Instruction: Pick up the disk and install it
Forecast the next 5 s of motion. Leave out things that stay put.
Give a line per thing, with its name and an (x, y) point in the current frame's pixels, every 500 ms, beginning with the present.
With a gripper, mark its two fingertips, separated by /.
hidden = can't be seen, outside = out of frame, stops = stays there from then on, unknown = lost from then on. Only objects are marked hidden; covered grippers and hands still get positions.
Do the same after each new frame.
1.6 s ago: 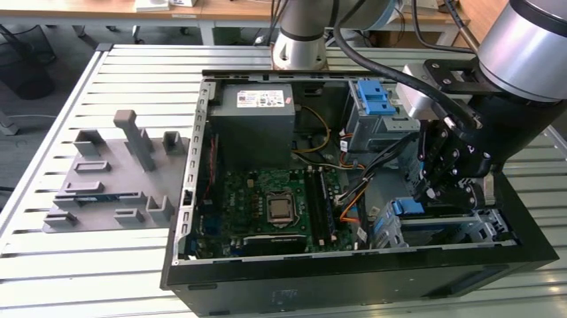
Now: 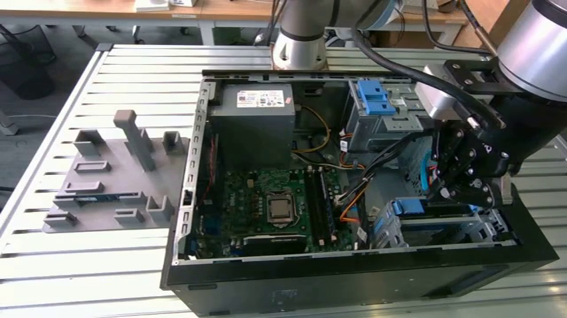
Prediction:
gripper: (436, 196)/(437, 196) (446, 195)/(446, 196) (447, 194)/(448, 194) (449, 192)/(449, 192) (450, 192)/(450, 192) (450, 192)/(450, 192) (450, 192)/(450, 192) (455, 191)/(455, 192) (460, 188)/(460, 188) (457, 179)/(457, 179) (457, 173)/(457, 174)

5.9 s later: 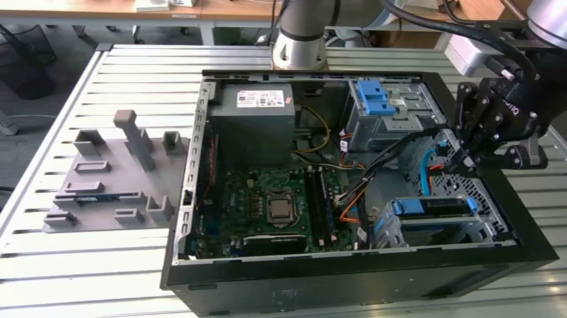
gripper: (458, 167)/(458, 168) (459, 165)/(459, 166) (458, 164)/(458, 165) (457, 162)/(459, 166) (454, 157)/(459, 166) (456, 155)/(461, 164) (457, 155)/(461, 164) (457, 156)/(461, 165) (454, 155)/(461, 167) (454, 158)/(461, 171) (454, 162)/(461, 174)

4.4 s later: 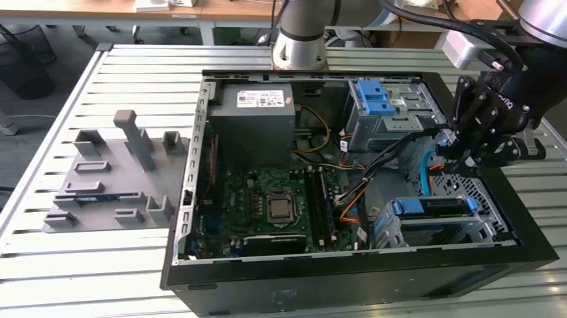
red-wired power cable: (440, 168) (440, 168) (440, 168) (439, 167) (439, 168) (438, 169) (438, 170) (438, 170) (439, 172) (440, 176) (441, 180)
gripper: (454, 157)/(461, 170) (454, 161)/(461, 174) (455, 165)/(460, 173) (454, 163)/(456, 167) (452, 163)/(454, 166) (452, 168)/(454, 172) (452, 170)/(453, 174) (452, 170)/(454, 174) (453, 174)/(455, 178) (456, 181)/(458, 185) (459, 187)/(461, 191)

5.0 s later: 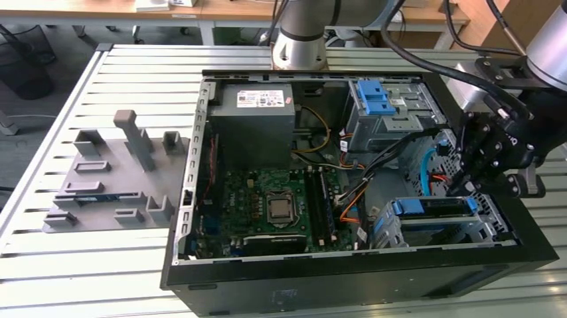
gripper: (459, 187)/(461, 191) (458, 188)/(460, 192) (457, 191)/(459, 195) (457, 192)/(459, 197) (456, 193)/(458, 198) stops

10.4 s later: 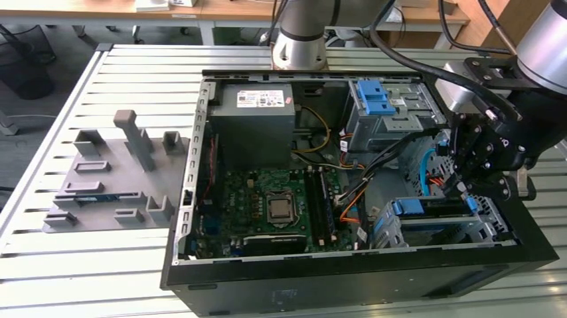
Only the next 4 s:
gripper: (453, 191)/(453, 191) (450, 191)/(450, 191) (450, 189)/(450, 190) (454, 183)/(454, 183) (460, 174)/(460, 174) (457, 171)/(457, 171) (457, 165)/(457, 165) (457, 157)/(457, 157) (450, 146)/(451, 146)

